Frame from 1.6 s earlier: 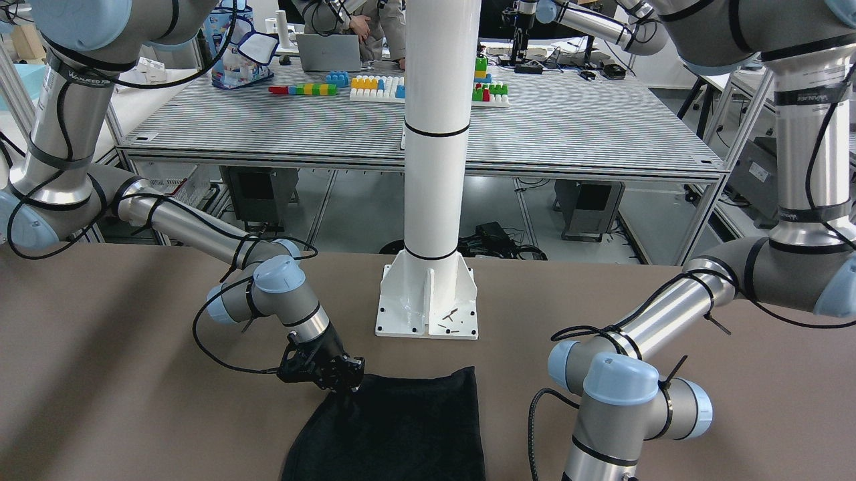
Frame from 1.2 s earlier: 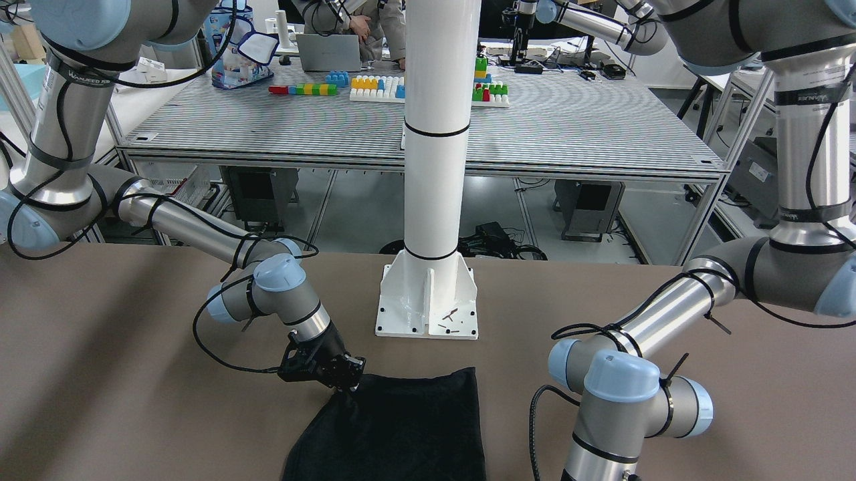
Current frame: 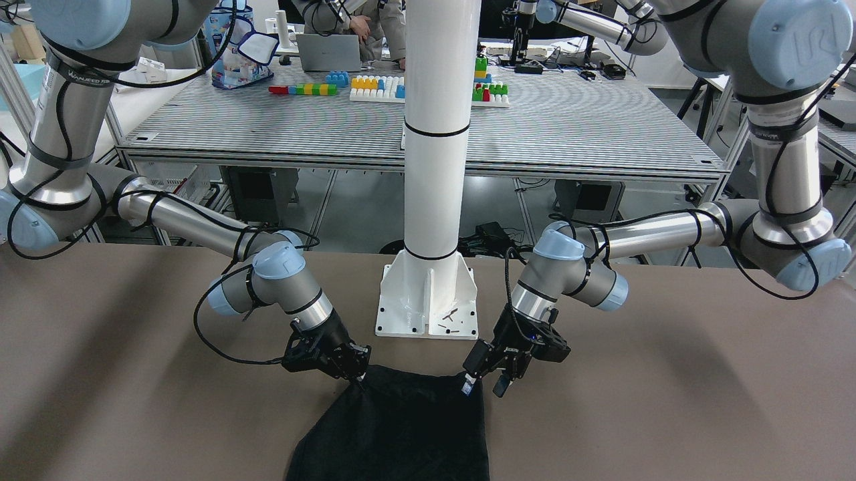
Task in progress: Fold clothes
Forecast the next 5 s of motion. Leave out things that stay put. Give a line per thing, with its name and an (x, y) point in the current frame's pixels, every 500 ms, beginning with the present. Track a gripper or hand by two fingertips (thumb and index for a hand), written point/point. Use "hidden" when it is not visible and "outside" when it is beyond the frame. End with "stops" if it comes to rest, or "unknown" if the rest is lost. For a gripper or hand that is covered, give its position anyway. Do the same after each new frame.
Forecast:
black cloth: (400, 432) (400, 432) (400, 432) (400, 430) (402, 422) (404, 413) (405, 405) (399, 421) (393, 440) (389, 460) (387, 467)
human hand: (369, 21)/(368, 36) (369, 21)/(368, 36) (369, 21)/(368, 36) (369, 21)/(368, 36) (371, 22)/(370, 36) (372, 23)/(371, 36) (374, 25)/(374, 37) (393, 48)/(394, 58) (402, 59)/(403, 68) stops
robot's left gripper: (494, 398)/(465, 397) (488, 375)/(461, 374) (487, 377)/(459, 376) (483, 384)/(464, 384) (470, 378)/(469, 378) (480, 358)/(479, 357) (477, 335)/(476, 335) (480, 367)/(480, 367) (469, 468)/(467, 468) outside outside
robot's right gripper: (363, 388)/(361, 388) (364, 387)/(361, 388) (364, 387)/(362, 387) (365, 387)/(362, 387) (367, 383)/(365, 383) (375, 357)/(372, 358) (382, 329)/(380, 330) (374, 357)/(372, 358) (353, 405)/(350, 405) (336, 462)/(333, 462) (334, 473)/(332, 473)

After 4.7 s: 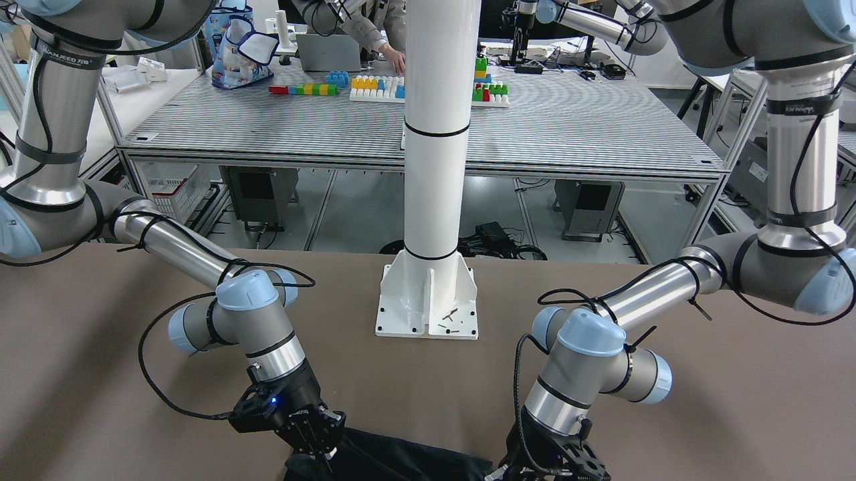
yellow and blue toy block: hidden hidden hidden hidden hidden (397, 69) (374, 67) hidden hidden hidden hidden
human hand: (403, 61)/(403, 71) (403, 61)/(403, 71) (403, 61)/(403, 71) (402, 62)/(402, 71) (400, 63)/(400, 73) (392, 63)/(391, 73) (368, 61)/(365, 71) (364, 61)/(361, 70) (361, 64)/(359, 73) (362, 73)/(359, 83) (362, 79)/(360, 88)
robot's right gripper: (333, 469)/(330, 469) (337, 474)/(334, 474) outside outside outside (395, 461)/(353, 462) outside outside outside outside outside

